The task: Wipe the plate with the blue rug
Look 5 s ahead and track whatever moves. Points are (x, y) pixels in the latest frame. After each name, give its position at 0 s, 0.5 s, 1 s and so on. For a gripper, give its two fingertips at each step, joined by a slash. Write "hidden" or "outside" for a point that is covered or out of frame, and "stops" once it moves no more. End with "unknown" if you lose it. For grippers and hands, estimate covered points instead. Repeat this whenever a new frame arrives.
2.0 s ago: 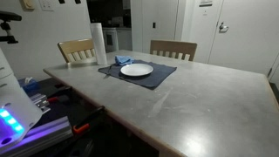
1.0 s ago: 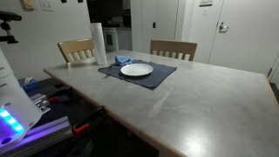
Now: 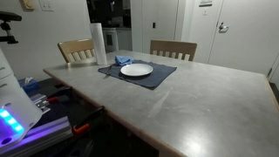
gripper: (113, 10)/(96, 9) (116, 13)/(99, 11) (117, 17)/(101, 15) (119, 29)/(104, 27) (119, 38)/(106, 35) (121, 46)/(109, 43) (121, 47)/(109, 44) (124, 52)/(113, 50) (128, 55)/(119, 52) (127, 58)/(120, 55) (125, 58)/(118, 55)

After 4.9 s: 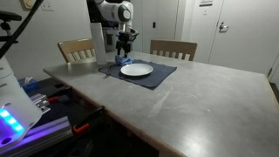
blue cloth: (124, 61) (124, 61) (124, 61) (124, 61) (125, 61) (126, 58) (129, 51) (129, 45) (128, 51) (129, 58) (125, 65)
gripper: (125, 58)/(119, 55) (124, 57)/(117, 55) (123, 60)/(117, 58) (124, 61)/(119, 59) (123, 62)/(121, 61) (124, 58)/(123, 58) (126, 50)/(125, 50) (127, 44)/(126, 44) (126, 51)/(125, 51) (128, 57)/(127, 57) (122, 63)/(121, 63)

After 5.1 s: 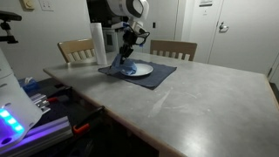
blue cloth: (124, 65) (123, 67) (123, 67) (122, 68) (123, 69) (128, 69) (133, 69) (138, 69) (142, 67) (142, 66) (134, 64)
gripper: (121, 64)/(121, 64) (120, 67)/(119, 67) (120, 67)/(119, 67) (118, 69)/(117, 68) (119, 71)/(118, 70) (125, 70)/(124, 70) (132, 71)/(131, 71) (136, 72)/(135, 72) (140, 70)/(140, 70) (139, 67)/(138, 66) (130, 64)/(130, 64)

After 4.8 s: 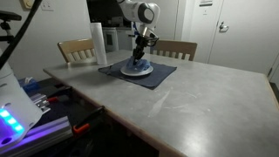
blue cloth: (138, 65) (127, 64) (119, 65) (123, 69) (133, 69) (136, 69) (136, 68) (136, 66) (124, 66) (116, 65) (115, 66)
gripper: (134, 65)/(134, 65) (123, 62)/(123, 62) (116, 64)/(115, 64) (121, 68)/(120, 68) (130, 70)/(129, 70) (137, 72)/(136, 71) (138, 70)/(138, 69) (133, 66)/(133, 66) (121, 66)/(121, 65) (111, 62)/(111, 61) (112, 61)/(111, 61)

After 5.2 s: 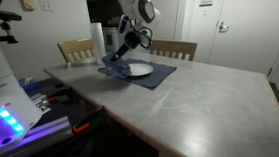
blue cloth: (116, 67) (124, 72) (129, 70) (131, 68) (132, 67) (134, 66) (140, 67) (140, 68) (133, 68) stops
gripper: (113, 62)/(113, 62) (122, 69)/(122, 69) (128, 71)/(128, 71) (128, 68)/(128, 68) (125, 66)/(125, 66) (130, 66)/(130, 66) (137, 67)/(137, 66) (138, 69)/(138, 69) (128, 69)/(128, 69) (129, 68)/(129, 68) (134, 68)/(134, 67)

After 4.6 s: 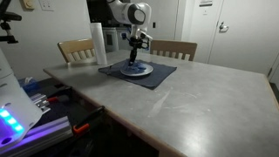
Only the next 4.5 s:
blue cloth: (133, 67) (135, 68) (137, 69) (134, 68) (130, 65) (133, 55) (125, 56) (121, 61) stops
gripper: (130, 68)/(130, 67) (135, 68)/(135, 68) (138, 70)/(138, 70) (127, 70)/(127, 70) (126, 65)/(126, 64) (130, 53)/(130, 53) (121, 56)/(120, 55) (118, 62)/(118, 61) (119, 63)/(118, 62) (124, 55)/(122, 52)

